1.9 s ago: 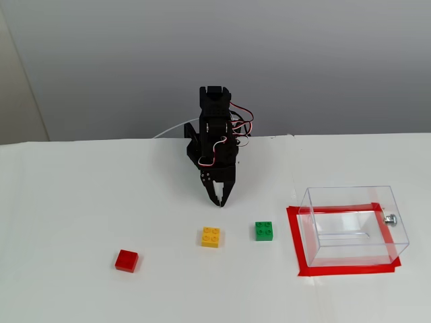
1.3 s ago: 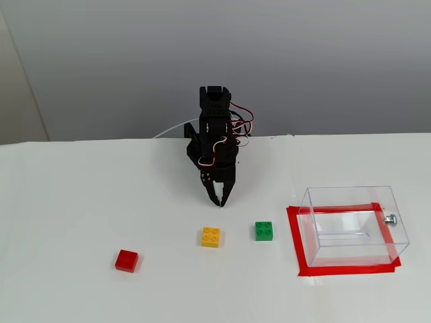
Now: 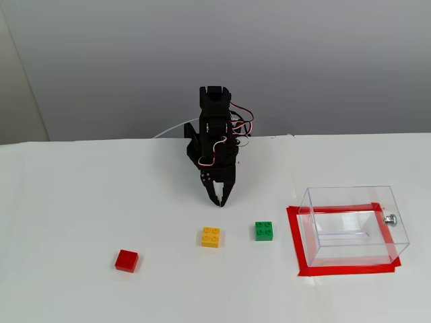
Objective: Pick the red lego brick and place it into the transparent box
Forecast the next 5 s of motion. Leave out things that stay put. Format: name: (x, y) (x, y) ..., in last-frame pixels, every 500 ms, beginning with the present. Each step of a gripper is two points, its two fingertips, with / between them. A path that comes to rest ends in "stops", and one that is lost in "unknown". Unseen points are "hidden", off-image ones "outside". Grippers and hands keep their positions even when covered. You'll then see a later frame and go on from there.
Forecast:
gripper: (220, 208)/(220, 208) (220, 208)/(220, 208) (222, 199)/(222, 199) (220, 194)/(220, 194) (194, 215)/(194, 215) (175, 229)/(175, 229) (150, 244)/(150, 244) (145, 251)/(137, 248) (147, 250)/(109, 239) (145, 259)/(104, 246) (151, 264)/(110, 254)

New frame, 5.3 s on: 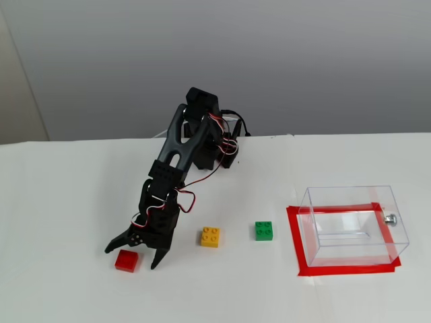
red lego brick: (127, 261) (127, 261) (127, 261) (127, 261) (127, 261) (127, 261) (129, 263) (128, 260) (126, 255) (151, 244) (196, 231)
gripper: (152, 264)/(112, 255) (153, 266)/(116, 250) (150, 270)/(113, 255) (152, 263)/(116, 247) (146, 260)/(112, 243) (146, 260)/(112, 243) (145, 262)/(124, 251) (145, 262)/(132, 256) (135, 260)/(121, 253) (161, 247)/(145, 242) (202, 235)/(185, 232)

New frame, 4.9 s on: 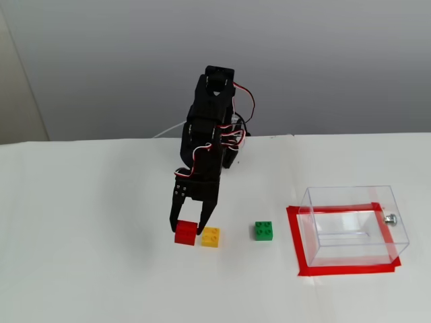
red lego brick: (186, 233) (236, 222) (284, 209) (331, 195) (350, 198) (358, 206) (359, 212) (341, 222) (337, 225) stops
gripper: (195, 237)/(178, 234) (244, 225)/(226, 226) (292, 209)/(276, 215) (336, 190)/(325, 200) (345, 190)/(337, 200) (355, 196)/(348, 207) (358, 196)/(351, 207) (357, 194)/(341, 221) (358, 196)/(354, 202) (352, 198)/(352, 198) (307, 189)/(307, 189)

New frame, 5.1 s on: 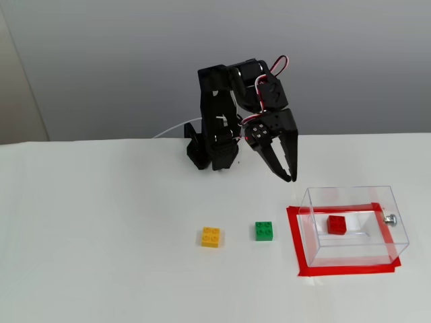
gripper: (296, 187)/(296, 187) (228, 187)/(228, 187) (218, 187)/(218, 187) (224, 186)/(224, 186) (227, 192)/(227, 192) (228, 204)/(228, 204) (228, 223)/(228, 223) (226, 223)/(226, 223) (223, 208)/(223, 208) stops

